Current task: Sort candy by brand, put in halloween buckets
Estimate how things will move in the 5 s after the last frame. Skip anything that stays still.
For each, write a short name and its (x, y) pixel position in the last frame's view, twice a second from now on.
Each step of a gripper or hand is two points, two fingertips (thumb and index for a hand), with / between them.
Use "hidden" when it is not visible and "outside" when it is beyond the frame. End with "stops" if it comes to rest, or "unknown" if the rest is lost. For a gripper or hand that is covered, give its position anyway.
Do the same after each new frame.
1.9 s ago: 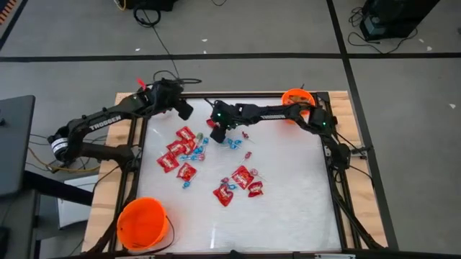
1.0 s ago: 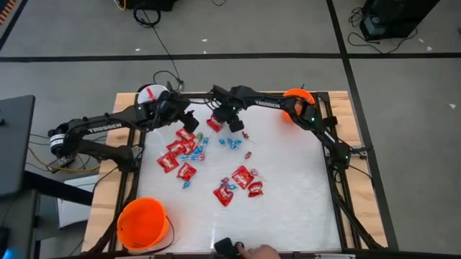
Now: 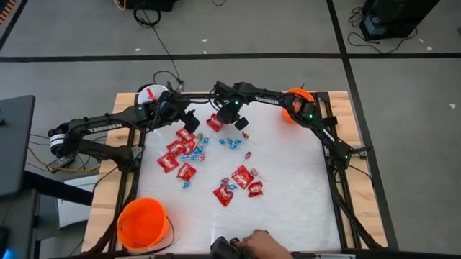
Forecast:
red candy packet: (215, 123) (215, 122) (215, 122) (215, 122) (213, 121) (198, 109) (166, 98) (157, 101) (156, 103) hidden (156, 103)
human hand: (243, 253)/(234, 243) (262, 255)/(256, 246) (279, 258)/(274, 253) (284, 258)/(279, 254) outside outside outside outside outside outside outside
robot's left gripper: (188, 104)/(195, 110) (199, 112)/(205, 118) (211, 117)/(216, 122) (212, 121)/(217, 126) (212, 126)/(213, 127) (193, 105)/(194, 106) (169, 97)/(169, 97) (158, 101)/(159, 101) (159, 99)/(165, 101) (182, 95)/(188, 99) (191, 133)/(195, 139)
robot's right gripper: (226, 123)/(224, 120) (233, 121)/(232, 119) (245, 127)/(245, 127) (247, 119)/(247, 119) (254, 99)/(254, 98) (256, 126)/(256, 125) (243, 145)/(243, 144) (233, 144)/(232, 142) (232, 135)/(232, 131) stops

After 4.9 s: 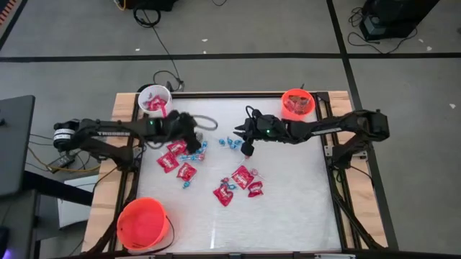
red candy packet: (176, 148) (176, 148) hidden hidden hidden hidden (155, 104) hidden (156, 104) stops
robot's left gripper: (193, 127)/(198, 133) (183, 139)/(188, 144) (175, 147)/(180, 151) (177, 151)/(177, 152) (178, 136)/(178, 137) (162, 106)/(162, 106) (157, 99)/(159, 100) (176, 105)/(181, 109) (187, 128)/(192, 135) (182, 134)/(189, 141) (187, 134)/(187, 134)
robot's right gripper: (234, 133)/(235, 129) (231, 147)/(232, 142) (233, 155)/(235, 150) (234, 159)/(236, 154) (235, 159)/(236, 155) (235, 159)/(237, 155) (236, 161)/(238, 157) stops

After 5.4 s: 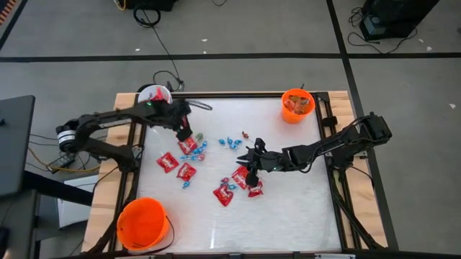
red candy packet: (181, 121) hidden hidden hidden hidden (158, 102) stops
robot's left gripper: (180, 121)/(181, 121) (160, 97)/(160, 97) (156, 98)/(160, 101) (175, 117)/(179, 123) (188, 142)/(191, 149) (186, 141)/(191, 151) (186, 141)/(187, 142) (185, 140)/(187, 145) (184, 145)/(190, 153) (187, 145)/(188, 147) (182, 138)/(182, 138)

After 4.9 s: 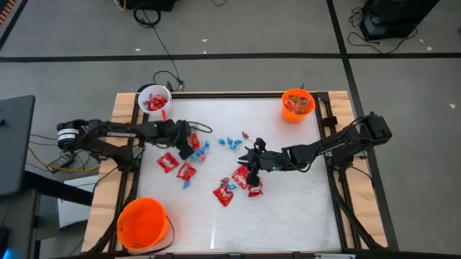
red candy packet: (192, 141) (184, 135) hidden (156, 101) hidden (152, 105) stops
red candy packet: (168, 163) (168, 163) (168, 163) (168, 163) (168, 163) (168, 163) hidden (177, 162) (184, 161) (183, 150) (172, 127)
robot's left gripper: (186, 140)/(186, 140) (174, 118)/(174, 118) (148, 96)/(148, 96) (145, 97)/(150, 100) (157, 114)/(164, 119) (166, 156)/(170, 163) (162, 160)/(169, 168) (168, 161)/(173, 167) (181, 163)/(182, 165) (185, 153)/(187, 155) (174, 111)/(177, 112)

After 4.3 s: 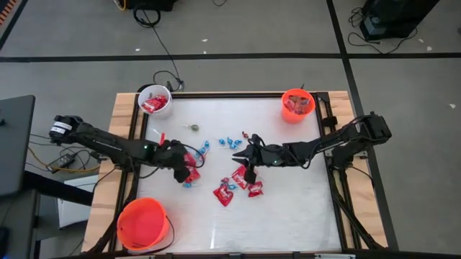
red candy packet: (187, 160) (176, 136) (166, 113) (159, 99) hidden hidden (158, 101) stops
blue lollipop: (189, 185) (189, 185) (189, 185) (189, 185) (189, 185) (189, 185) hidden (192, 201) (196, 204) stops
robot's left gripper: (186, 161)/(187, 163) (182, 132)/(184, 134) (162, 101)/(164, 102) (153, 102)/(156, 103) (151, 93)/(159, 98) (180, 141)/(185, 148) (187, 170)/(190, 177) (183, 170)/(186, 176) (186, 142)/(186, 144) (163, 97)/(164, 98) (159, 101)/(160, 102)
robot's right gripper: (232, 160)/(233, 156) (235, 164)/(236, 160) (236, 166)/(237, 162) (237, 169)/(238, 165) (238, 167)/(239, 163) (239, 164)/(240, 161) (239, 165)/(240, 162) stops

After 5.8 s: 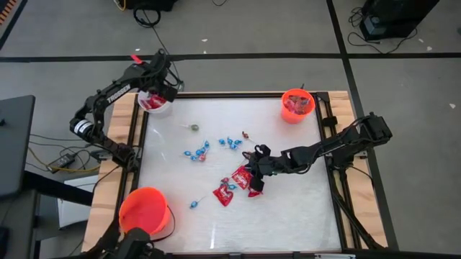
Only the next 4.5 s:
red candy packet: (223, 195) (223, 195) (223, 195) (223, 195) (223, 195) (224, 196) (224, 197) (227, 194) (231, 191) (231, 183)
robot's left gripper: (157, 89)/(162, 92) (183, 93)/(188, 97) (215, 142)/(216, 148) (213, 165)/(216, 170) (218, 179)/(219, 184) (223, 190)/(224, 197) (226, 201)/(226, 208) (225, 197)/(227, 204) (228, 196)/(228, 199) (233, 188)/(233, 190)
robot's right gripper: (244, 170)/(245, 167) (244, 166)/(245, 163) (248, 162)/(249, 159) (245, 150)/(247, 146) (245, 148)/(246, 145) (243, 153)/(245, 150) (252, 153)/(254, 150) (260, 163)/(262, 160) (260, 170)/(261, 166) (258, 176)/(260, 172)

